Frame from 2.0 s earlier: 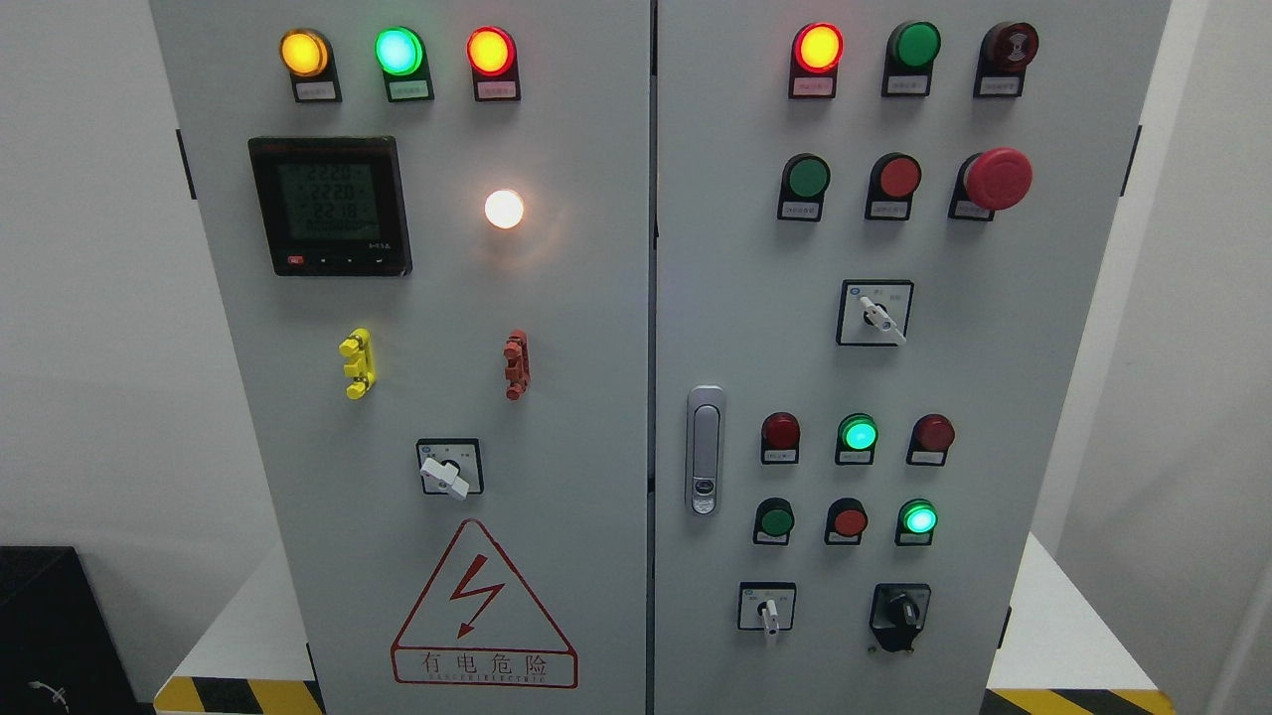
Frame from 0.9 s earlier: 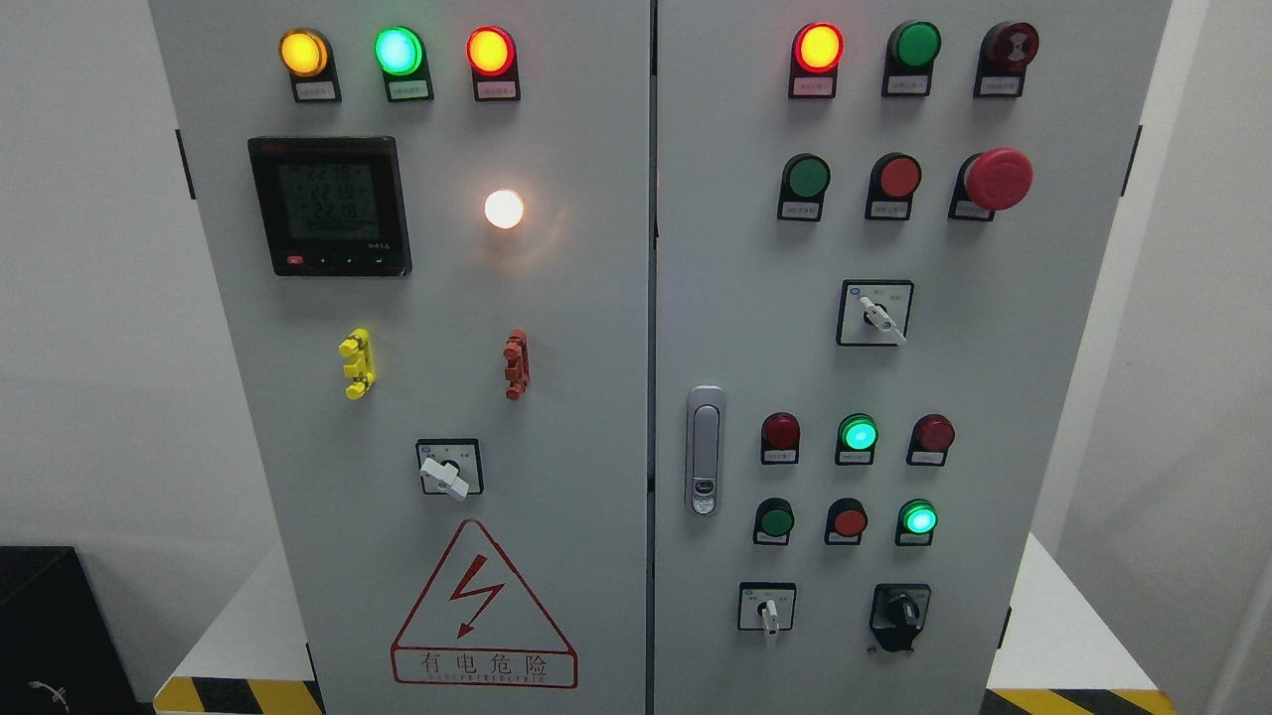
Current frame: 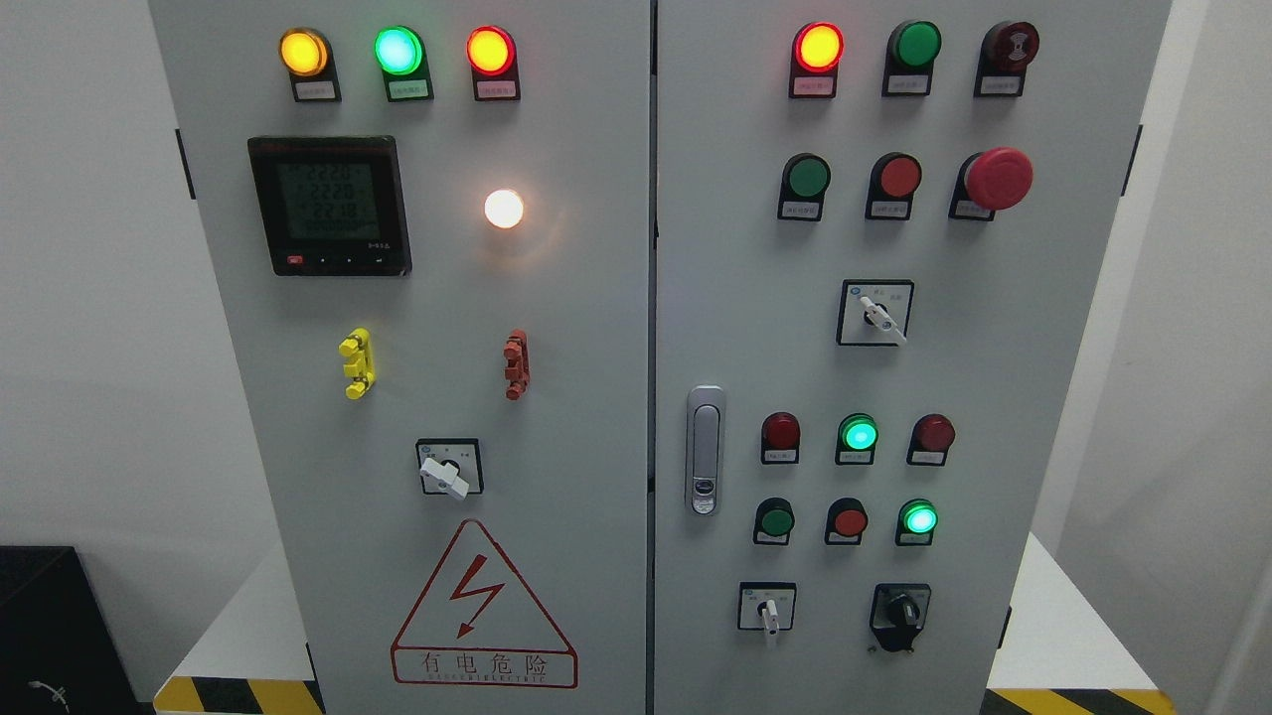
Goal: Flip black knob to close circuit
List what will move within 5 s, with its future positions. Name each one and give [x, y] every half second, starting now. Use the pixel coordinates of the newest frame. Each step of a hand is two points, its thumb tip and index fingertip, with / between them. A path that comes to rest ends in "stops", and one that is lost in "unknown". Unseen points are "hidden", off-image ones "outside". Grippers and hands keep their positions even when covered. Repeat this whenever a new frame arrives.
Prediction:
grey five-fingered robot hand: outside outside outside outside outside outside outside [865, 709]/[934, 713] [872, 676]/[936, 700] [874, 650]/[935, 685] [878, 639]/[941, 680]

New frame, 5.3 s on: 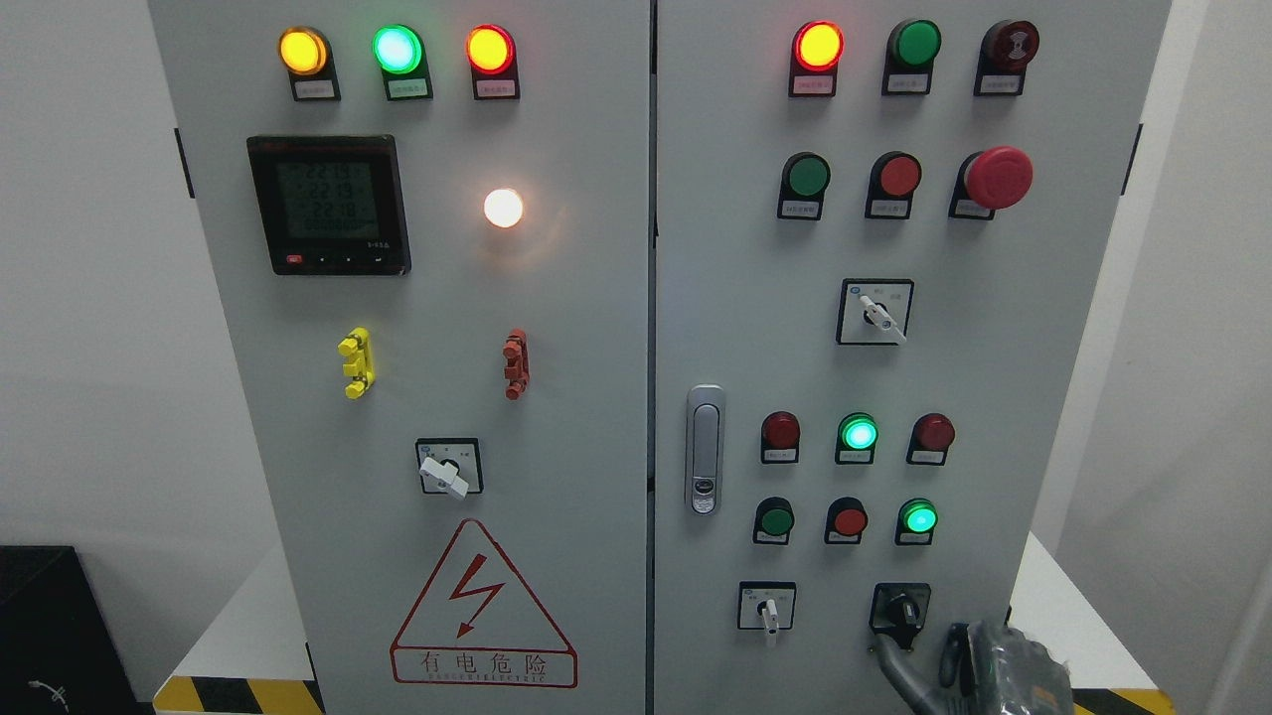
grey five-fingered robot hand: [880, 636]/[946, 679] [885, 636]/[954, 679] [891, 634]/[964, 679] [896, 634]/[971, 679] [899, 634]/[977, 680] [905, 635]/[981, 681] [906, 636]/[983, 681] [902, 634]/[975, 677] [894, 639]/[963, 679] [886, 646]/[951, 684] [884, 659]/[939, 687]

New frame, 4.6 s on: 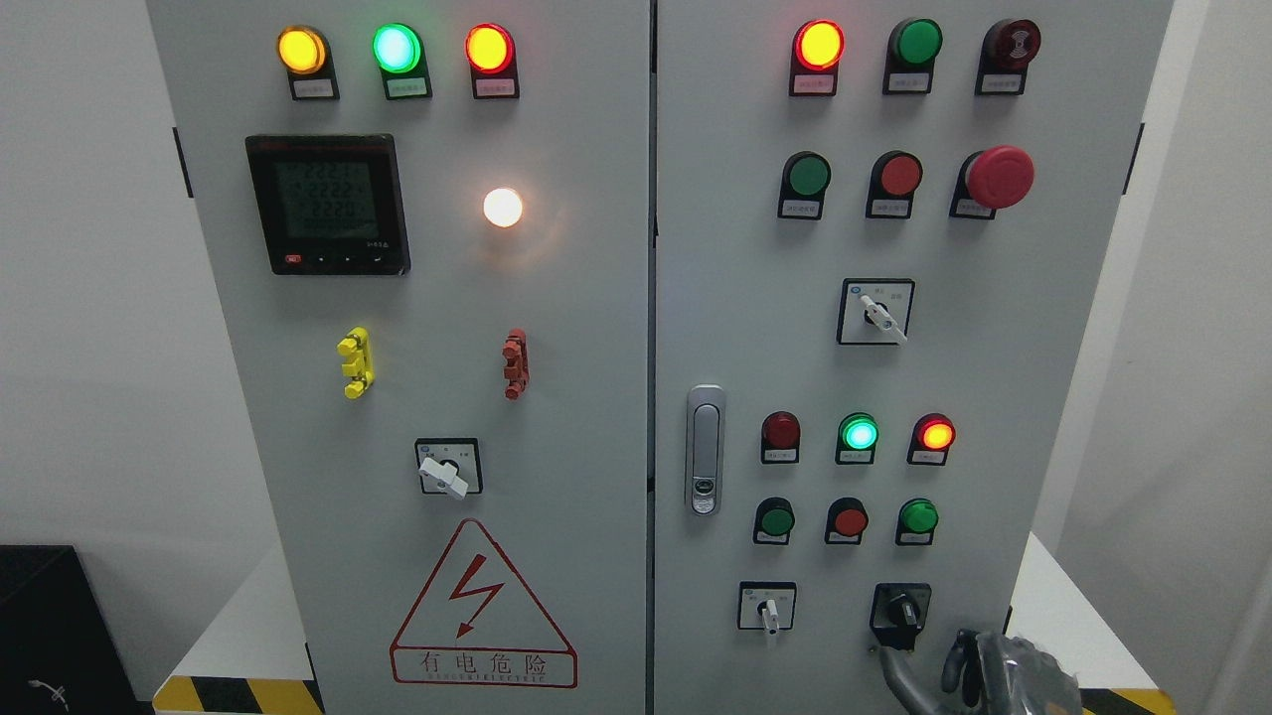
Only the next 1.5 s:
grey five-fingered robot hand: [884, 648]/[948, 685] [886, 665]/[933, 685] [895, 693]/[913, 681] [898, 713]/[914, 705]

